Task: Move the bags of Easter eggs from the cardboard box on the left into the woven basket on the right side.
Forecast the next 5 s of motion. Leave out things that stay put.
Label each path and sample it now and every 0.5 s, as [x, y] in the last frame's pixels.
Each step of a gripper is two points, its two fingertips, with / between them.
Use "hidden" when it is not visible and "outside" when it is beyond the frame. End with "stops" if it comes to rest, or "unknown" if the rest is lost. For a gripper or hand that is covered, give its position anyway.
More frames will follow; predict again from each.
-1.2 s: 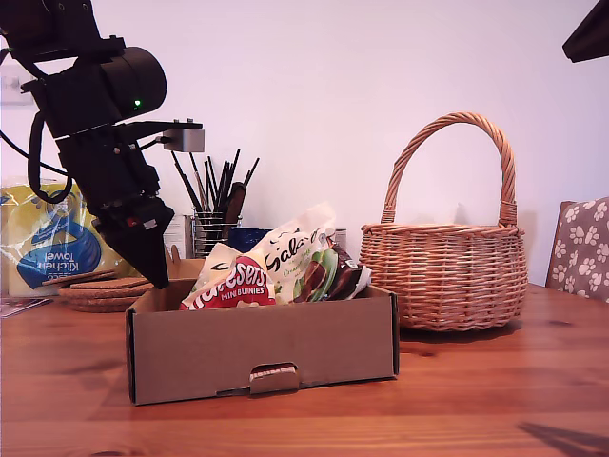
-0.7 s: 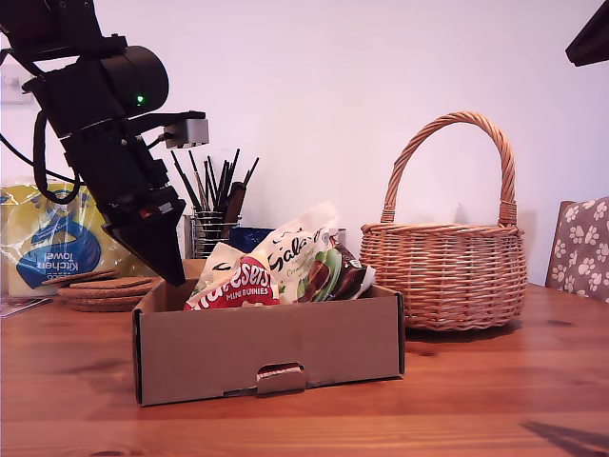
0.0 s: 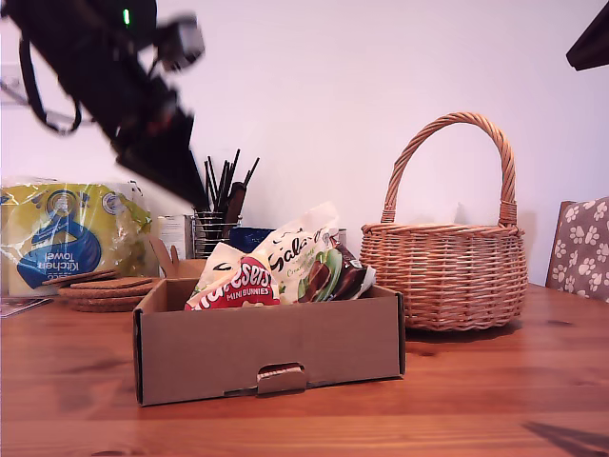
red Maltesers bag: [237, 304] [237, 304] [237, 304] [237, 304] [239, 300] [240, 279] [289, 113] [374, 82] [426, 135] [445, 167] hidden
robot's left gripper: [202, 211]/[206, 210] [225, 204]/[249, 204] [223, 294]/[254, 302] [223, 320]/[253, 324] [234, 325]/[245, 327] [241, 300]/[245, 300] [284, 115]/[287, 114] [372, 90]/[376, 89] [431, 106]/[435, 105] [441, 181]/[446, 181] [420, 193]/[457, 196]
robot's right gripper: [569, 67]/[570, 67] [569, 67]/[570, 68] [570, 68]/[571, 68] [570, 68]/[571, 69] [570, 68]/[571, 68] [571, 69]/[572, 69] [571, 69]/[572, 70] [599, 49]/[600, 50] outside outside outside

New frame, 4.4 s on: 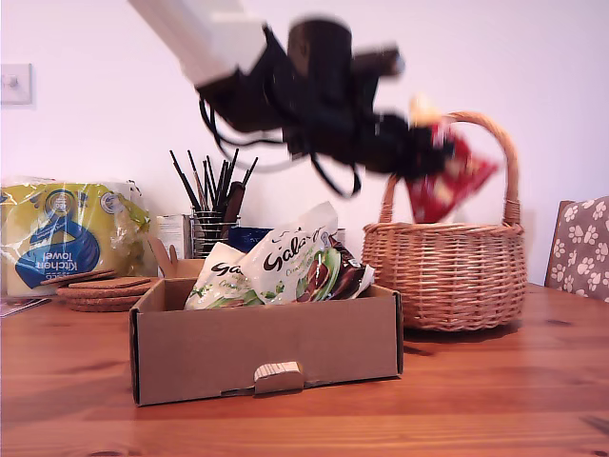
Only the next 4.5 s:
white Galaxy bag: [299, 267] [299, 267] [299, 267] [299, 267] [300, 268] [310, 272] [323, 275] [328, 277] [319, 279] [314, 280]
cardboard box: [268, 336] [268, 336] [268, 336] [268, 336] [268, 336] [268, 336] [268, 336] [265, 336] [257, 336] [252, 336]
robot's left gripper: [442, 166]/[447, 166] [423, 187]/[456, 190] [377, 137]/[404, 137] [295, 155]/[317, 156] [302, 204]/[319, 207] [309, 263]/[324, 260] [322, 270]/[336, 261] [329, 320]/[344, 315] [323, 324]/[330, 323] [319, 292]/[323, 290]

